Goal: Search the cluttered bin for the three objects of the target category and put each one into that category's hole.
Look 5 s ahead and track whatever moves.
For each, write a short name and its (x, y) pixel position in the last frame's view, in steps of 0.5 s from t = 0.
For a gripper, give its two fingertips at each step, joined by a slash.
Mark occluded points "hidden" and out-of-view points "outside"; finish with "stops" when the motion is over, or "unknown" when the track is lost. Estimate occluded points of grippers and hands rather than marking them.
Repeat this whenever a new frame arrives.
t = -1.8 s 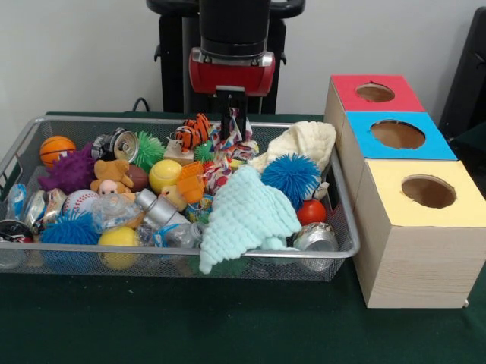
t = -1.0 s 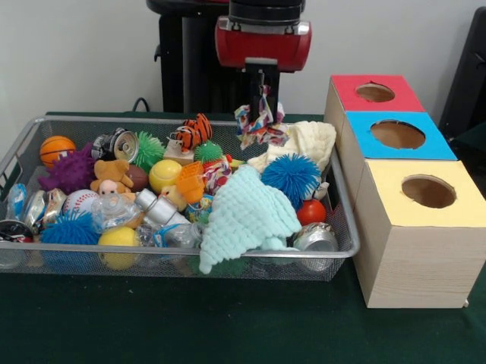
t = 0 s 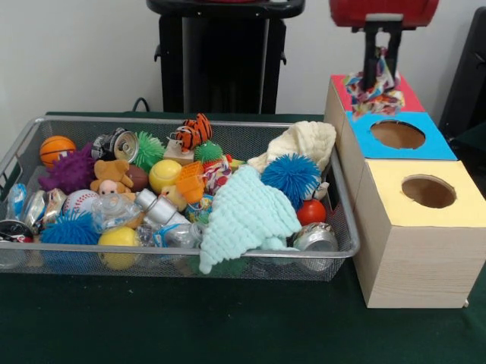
multicolored patterned cloth: (374, 89) (421, 81) (431, 97) (409, 128) (405, 146) (432, 152) (443, 174) (431, 195) (433, 189) (451, 171) (462, 168)
gripper: (375, 89)/(375, 89) (432, 71)/(432, 71) (434, 93)/(434, 93) (401, 132)/(401, 132) (400, 146)/(400, 146) (434, 150)/(434, 150) (455, 168)/(455, 168) (431, 197)/(431, 197) (430, 190)/(430, 190) (459, 163)/(459, 163) (465, 165)/(465, 165)

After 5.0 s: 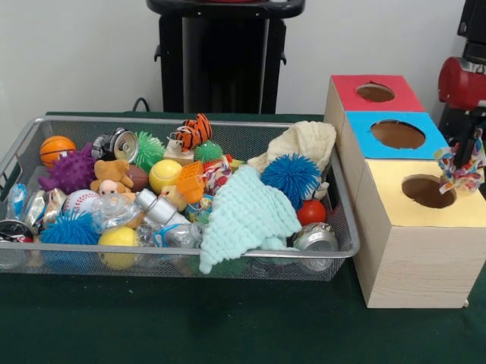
multicolored patterned cloth: (462, 168) (441, 181) (420, 184) (412, 186) (416, 188) (421, 190) (425, 191) hidden hidden hidden hidden
gripper: (466, 163)/(466, 163) (444, 179)/(444, 179) (421, 183)/(421, 183) (413, 186)/(413, 186) (417, 194)/(417, 194) (419, 197)/(419, 197) (428, 201)/(428, 201) (438, 204)/(414, 200) (437, 203)/(411, 198) (425, 178)/(398, 173) (404, 116)/(369, 109)

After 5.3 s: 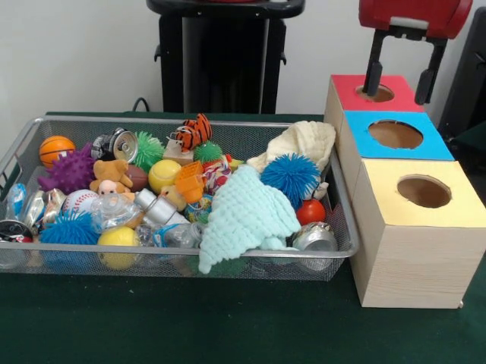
gripper: (409, 99)/(371, 92) (362, 111)/(325, 103) (306, 121)/(271, 112) (269, 124)/(237, 116) (233, 113)/(204, 107) (208, 113)/(182, 108) (205, 121)/(179, 117) (186, 133)/(161, 130) (186, 138)/(160, 136) (188, 143)/(162, 142) (173, 167)/(147, 166)

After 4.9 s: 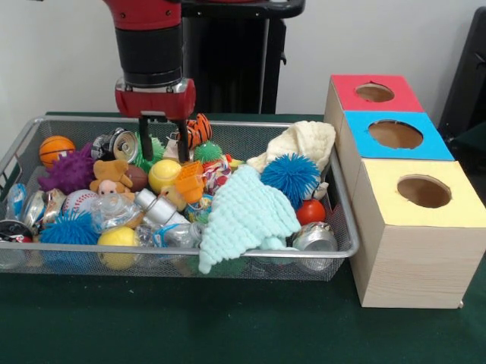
brown plush monkey: (112, 178) (112, 178) (112, 178) (105, 177) (87, 173) (83, 173) (90, 174) (90, 176) (90, 176) (90, 177) (87, 185)
brown toy football: (131, 178) (131, 178) (132, 180) (129, 180) (120, 176) (112, 174) (112, 174) (116, 174) (116, 175) (118, 176) (118, 179)
gripper: (176, 162)/(150, 161) (162, 170)/(137, 169) (164, 182)/(140, 182) (160, 202)/(135, 203) (127, 183)/(104, 182) (91, 171)/(91, 171) (86, 168)/(86, 168) (101, 169)/(76, 166) (101, 169)/(76, 165) (105, 170)/(80, 167) (106, 192)/(80, 189)

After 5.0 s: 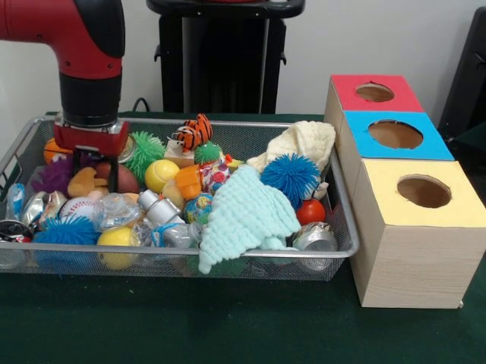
brown plush monkey: (87, 185) (90, 192) (93, 192) (109, 190) (169, 184) (213, 175) (215, 174) (213, 175) stops
brown toy football: (118, 179) (121, 180) (123, 180) (129, 180) (126, 177) stops
orange toy brick: (188, 181) (188, 181) (188, 181) (188, 181) (207, 177) (263, 167) (274, 161) (273, 159) (251, 161) (237, 168) (237, 168)
mint green cloth: (246, 216) (246, 216) (246, 216) (246, 216) (248, 216) (258, 218) stops
gripper: (104, 195)/(78, 192) (99, 205)/(99, 205) (101, 204)/(101, 204) (130, 201)/(130, 201) (197, 191)/(197, 191) (244, 183)/(234, 184) (253, 186)/(228, 188) (248, 175)/(222, 176) (236, 136)/(209, 136) (220, 137)/(192, 136) (161, 186)/(133, 184)

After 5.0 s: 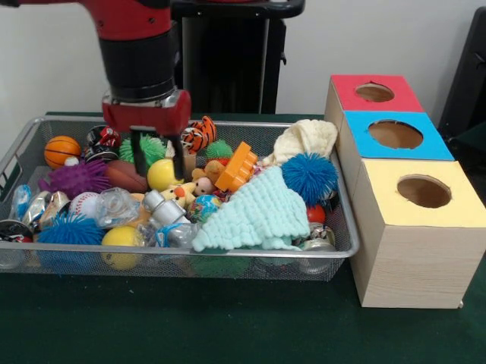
white baseball: (87, 209) (87, 209) (87, 209) (87, 209) (87, 209) (87, 209) (87, 209) (89, 207) (96, 203) (101, 202) (101, 202)
gripper: (173, 178)/(145, 176) (129, 205)/(100, 204) (96, 227)/(64, 225) (51, 264)/(16, 263) (55, 274)/(22, 275) (64, 246)/(30, 247) (84, 216)/(51, 217) (105, 224)/(75, 227) (97, 226)/(70, 228) (82, 230)/(82, 230) (89, 209)/(89, 209)

